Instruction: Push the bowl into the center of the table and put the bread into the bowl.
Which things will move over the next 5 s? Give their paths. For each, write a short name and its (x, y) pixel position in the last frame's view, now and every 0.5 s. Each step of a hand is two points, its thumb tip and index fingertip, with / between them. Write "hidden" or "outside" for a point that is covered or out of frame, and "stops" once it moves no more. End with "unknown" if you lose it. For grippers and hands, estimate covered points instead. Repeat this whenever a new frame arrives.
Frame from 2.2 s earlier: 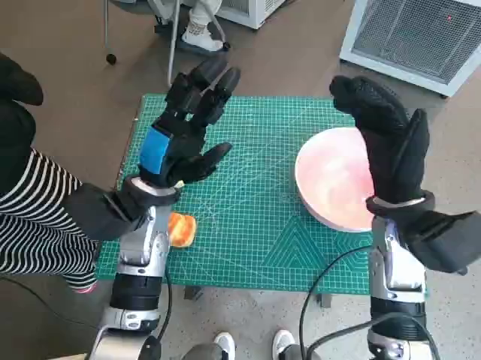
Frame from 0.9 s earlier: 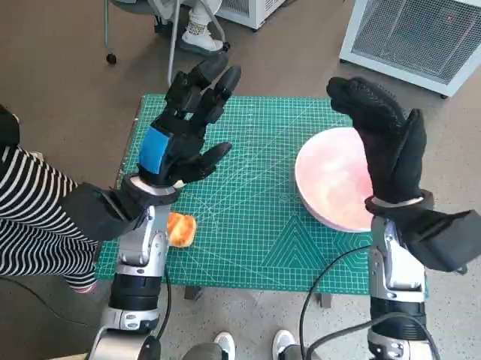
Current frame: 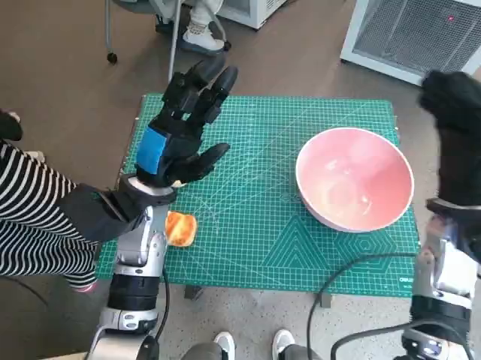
pink bowl: (353, 180) (353, 180) (353, 180) (348, 180) (331, 179) (305, 177) (282, 174) (272, 172) stops
hand on the left: (227, 146)/(234, 69) (226, 146)/(231, 70) (225, 146)/(229, 71) (219, 147)/(224, 72) (210, 151)/(214, 78) (203, 156)/(205, 83) (198, 160)/(200, 86) (197, 160)/(198, 88) (201, 159)/(202, 86) (214, 152)/(216, 77) (228, 146)/(234, 65)
hand on the right: (479, 105)/(431, 76) (479, 131)/(459, 100) (479, 148)/(463, 126) (464, 149)/(429, 141) (428, 140)/(394, 134) (407, 129)/(371, 122) (391, 122)/(355, 114) (386, 118)/(349, 109) (400, 98)/(360, 87) (415, 84)/(361, 63) (411, 103)/(339, 75)

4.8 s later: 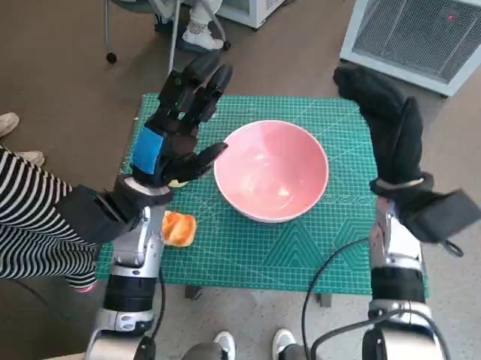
hand on the left: (225, 146)/(228, 67) (234, 146)/(243, 60) (231, 148)/(241, 58) (184, 153)/(200, 74) (146, 158)/(167, 90) (144, 167)/(170, 102) (142, 175)/(173, 115) (136, 214)/(180, 165) (144, 240)/(183, 204) (153, 242)/(188, 201) (159, 239)/(193, 199)
hand on the right: (411, 100)/(341, 71) (410, 109)/(334, 80) (404, 110)/(330, 80) (404, 109)/(331, 79) (405, 110)/(333, 79) (405, 114)/(334, 84) (406, 119)/(336, 90) (407, 122)/(337, 93) (407, 121)/(337, 94) (404, 120)/(334, 94) (402, 125)/(332, 99)

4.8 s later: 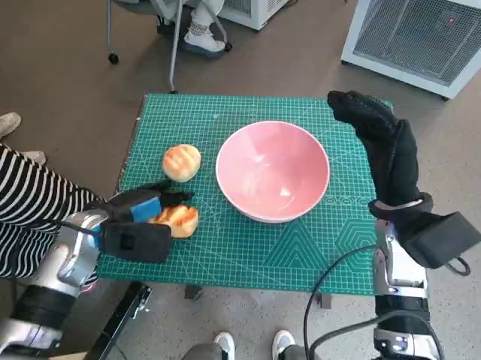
long bread loaf: (168, 220) (171, 222) (168, 229) (198, 178) (226, 154) (251, 171) (270, 182) (269, 178) (271, 182) (268, 184) (268, 184)
hand on the left: (158, 239)/(192, 195) (162, 239)/(195, 205) (156, 249)/(195, 217) (183, 197)/(233, 162) (209, 171)/(263, 137) (237, 185)/(280, 156) (258, 195)/(297, 167) (222, 169)/(268, 119) (171, 140)/(210, 69) (152, 151)/(184, 88) (158, 169)/(189, 114)
hand on the right: (403, 122)/(333, 96) (401, 128)/(331, 103) (404, 124)/(333, 99) (404, 127)/(333, 102) (407, 129)/(337, 104) (416, 132)/(345, 104) (424, 134)/(351, 105) (422, 134)/(350, 104) (417, 135)/(347, 107) stops

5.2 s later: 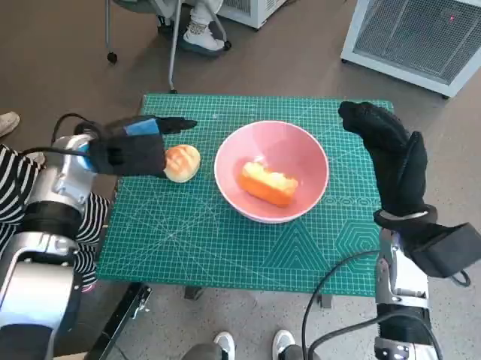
round bread bun: (182, 163) (182, 163) (181, 161) (179, 163) (177, 164) (174, 165) (191, 136) (238, 134) (261, 146) (267, 160) (274, 156)
hand on the left: (164, 176)/(195, 123) (170, 184)/(199, 135) (174, 189)/(200, 147) (174, 186)/(198, 155) (172, 183)/(195, 159) (168, 180)/(190, 158) (183, 146)/(202, 127) (227, 147)/(250, 132) (250, 159)/(276, 145) (253, 166)/(287, 139) (259, 147)/(293, 85)
hand on the right: (416, 134)/(343, 106) (421, 134)/(348, 105) (422, 134)/(349, 106) (422, 135)/(349, 106) (422, 136)/(348, 108) (422, 138)/(348, 110) (424, 138)/(349, 110) (421, 134)/(346, 108) (422, 132)/(347, 106) (428, 131)/(351, 104) (441, 126)/(360, 93)

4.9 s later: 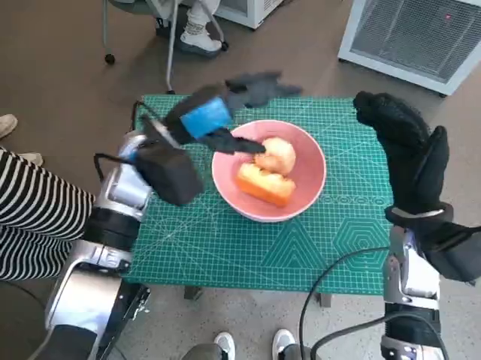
hand on the left: (263, 149)/(299, 91) (242, 138)/(269, 60) (228, 138)/(250, 51) (222, 144)/(242, 61) (214, 140)/(231, 57) (215, 142)/(231, 60) (219, 143)/(237, 61) (222, 141)/(240, 58) (225, 141)/(244, 57) (228, 141)/(247, 56) (230, 140)/(248, 56)
hand on the right: (440, 129)/(360, 97) (447, 113)/(361, 77) (446, 100)/(359, 62) (432, 94)/(350, 57) (427, 90)/(345, 54) (431, 91)/(347, 54) (427, 95)/(347, 58) (427, 101)/(347, 64) (425, 102)/(346, 65) (422, 103)/(344, 67) (422, 103)/(343, 69)

